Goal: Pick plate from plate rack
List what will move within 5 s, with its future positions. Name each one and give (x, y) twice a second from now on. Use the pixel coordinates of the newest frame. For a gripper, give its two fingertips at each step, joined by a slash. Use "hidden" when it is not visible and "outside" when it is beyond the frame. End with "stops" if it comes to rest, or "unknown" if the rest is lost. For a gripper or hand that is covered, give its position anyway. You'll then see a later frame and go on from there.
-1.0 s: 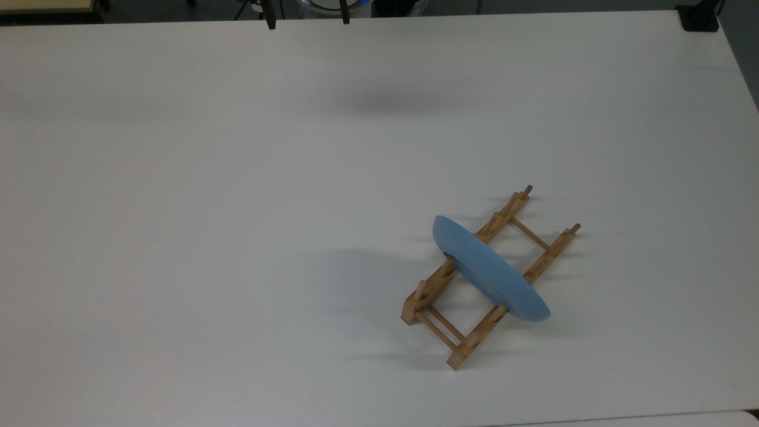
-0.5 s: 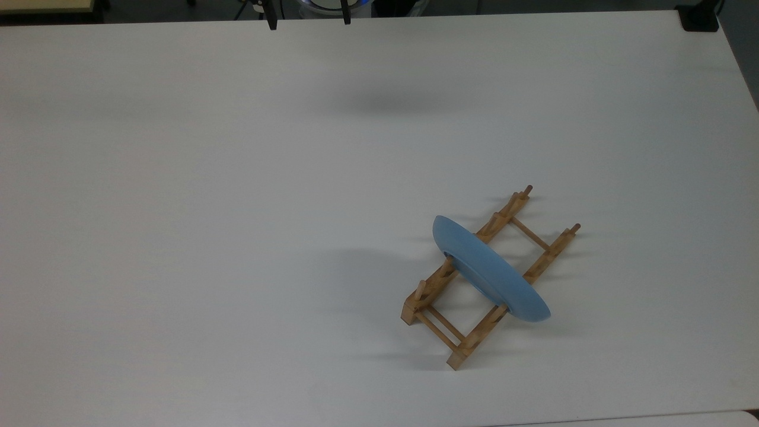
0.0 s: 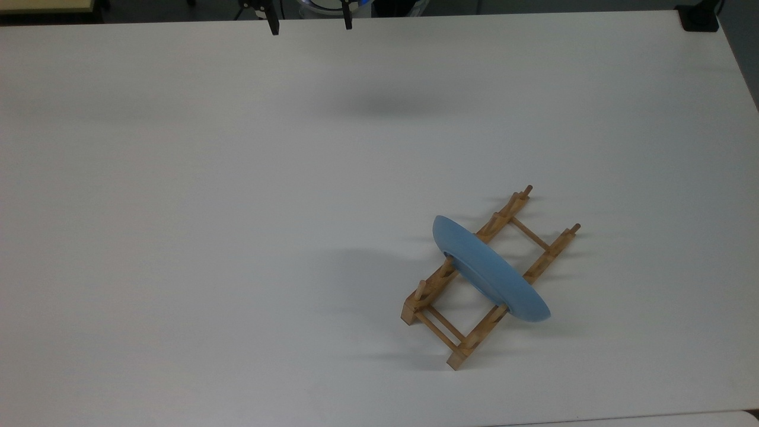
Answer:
blue plate: (491, 269) (491, 269) (491, 269) (491, 269) (491, 269) (491, 269) (491, 269) (492, 271) (494, 274) (487, 250) (450, 180)
gripper: (281, 31)/(347, 27) (264, 42)/(331, 41) (283, 88)/(356, 87) (332, 117)/(408, 120) (380, 187)/(445, 199) (412, 209)/(472, 220) (434, 223)/(477, 231) (436, 234)/(461, 238) (441, 239)/(446, 240) (436, 210)/(441, 211) (397, 139)/(402, 139)

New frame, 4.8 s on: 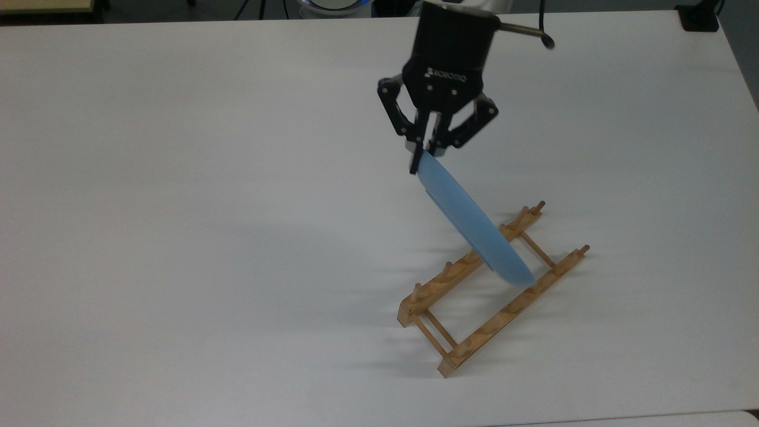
blue plate: (474, 217) (419, 134) (370, 80) (340, 98) (329, 130) (324, 135) stops
gripper: (415, 172)/(420, 173) (363, 89)/(368, 89) (304, 68)/(308, 67) (284, 103)/(288, 102) (278, 132)/(282, 131) (267, 141)/(287, 135) (234, 137)/(285, 127) (246, 96)/(303, 105) (260, 27)/(318, 44) (236, 12)/(303, 18) unknown

